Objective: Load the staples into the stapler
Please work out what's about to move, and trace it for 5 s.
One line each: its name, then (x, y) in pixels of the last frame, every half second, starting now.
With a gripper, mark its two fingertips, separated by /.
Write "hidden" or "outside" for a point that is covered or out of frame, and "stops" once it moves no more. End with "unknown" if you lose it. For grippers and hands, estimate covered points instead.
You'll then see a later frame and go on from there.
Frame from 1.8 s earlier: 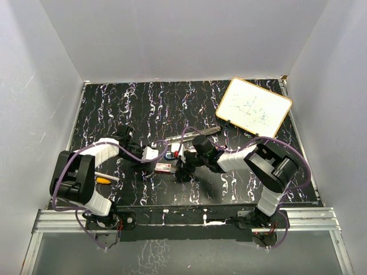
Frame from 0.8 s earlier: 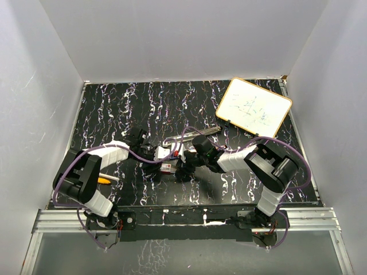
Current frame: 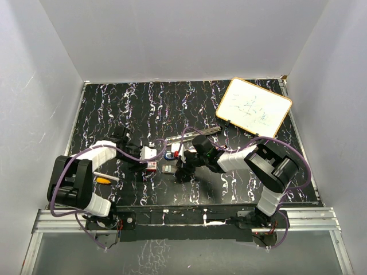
robot's left gripper: (146, 162)/(146, 171) (147, 148)/(150, 161) (167, 167)/(170, 171) (171, 166)/(176, 170) (169, 167)/(175, 170) (169, 167)/(174, 171) (172, 168)/(176, 172) (169, 165)/(173, 169) stops
robot's right gripper: (176, 173)/(177, 165) (179, 178)/(182, 165) (201, 145)/(208, 133) (208, 147)/(216, 135) stops

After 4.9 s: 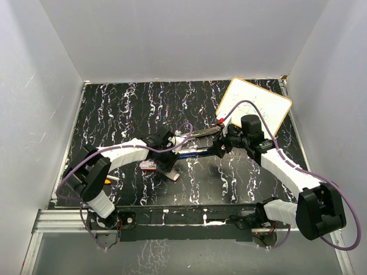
robot's left gripper: (167, 167)/(171, 171) (165, 165)/(171, 170) (165, 167)/(169, 171) (166, 166)/(169, 170) (166, 164)/(170, 168) (165, 164)/(168, 167) (164, 165)/(167, 168) (164, 167)/(167, 169) (165, 166)/(167, 169) (167, 165)/(169, 167) (177, 168)/(178, 171)

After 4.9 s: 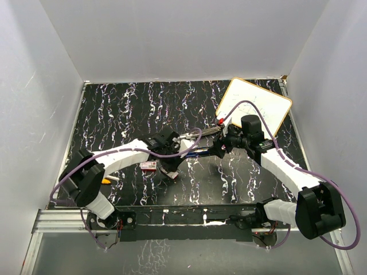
robot's left gripper: (175, 168)/(176, 170) (184, 169)/(185, 172) (185, 167)/(187, 172) (183, 168)/(185, 174) stops
robot's right gripper: (208, 149)/(216, 137) (214, 145)/(224, 136) stops

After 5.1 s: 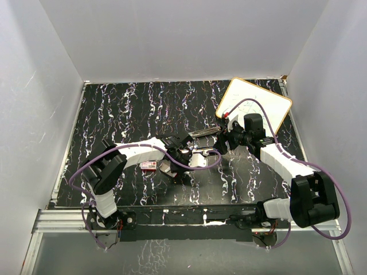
robot's left gripper: (183, 171)/(182, 174) (182, 172)/(182, 173) (186, 169)/(186, 176) (189, 167)/(187, 179) (188, 167)/(185, 179) (187, 167)/(186, 179) (187, 166)/(187, 177) (183, 162)/(185, 173) (182, 165)/(185, 174) (185, 166)/(187, 172) (186, 168)/(187, 170)

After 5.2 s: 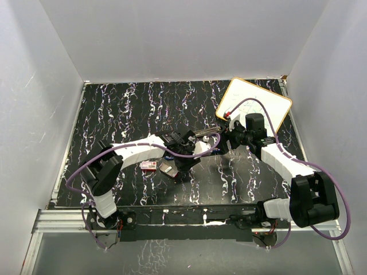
silver staple strip: hidden hidden hidden hidden hidden (189, 121) (193, 119) (193, 119) (193, 119) (196, 118) (214, 106)
robot's left gripper: (187, 166)/(189, 171) (186, 166)/(188, 173) (185, 167)/(186, 171) (185, 167)/(186, 169) (188, 146)/(189, 148) (189, 123)/(190, 125) (192, 121)/(192, 122) (192, 120)/(192, 121) (192, 120)/(192, 121) (190, 116)/(190, 123) (181, 139)/(183, 151)
robot's right gripper: (216, 145)/(226, 136) (216, 145)/(226, 136) (216, 145)/(226, 136) (216, 144)/(227, 135) (212, 128)/(222, 117) (196, 117)/(199, 108) (194, 117)/(194, 111) (193, 115)/(193, 111) (193, 114)/(193, 112) (195, 113)/(195, 111) (219, 98)/(222, 97)

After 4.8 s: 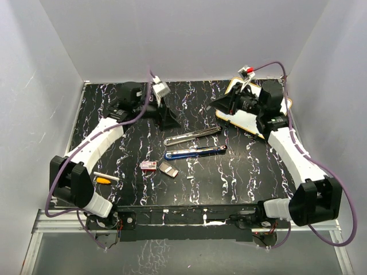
blue stapler: (196, 152) (196, 152) (198, 153) (215, 166) (224, 179) stops
silver staple strip: (208, 108) (221, 104) (226, 105) (231, 104) (240, 121) hidden hidden hidden hidden hidden hidden
robot's left gripper: (178, 118)/(182, 126) (180, 149)/(180, 161) (182, 150)/(182, 154) (201, 158)/(200, 160) (212, 165)/(208, 168) (207, 161)/(199, 168) (186, 127)/(182, 144) (144, 114)/(154, 130) (135, 109)/(148, 122) stops
robot's right gripper: (210, 102)/(211, 101) (224, 98)/(226, 97) (227, 100)/(230, 98) (235, 97)/(238, 96) (240, 117)/(244, 116) (239, 132)/(242, 130) (220, 144)/(223, 142) (205, 153)/(207, 151) (203, 156)/(205, 153) stops

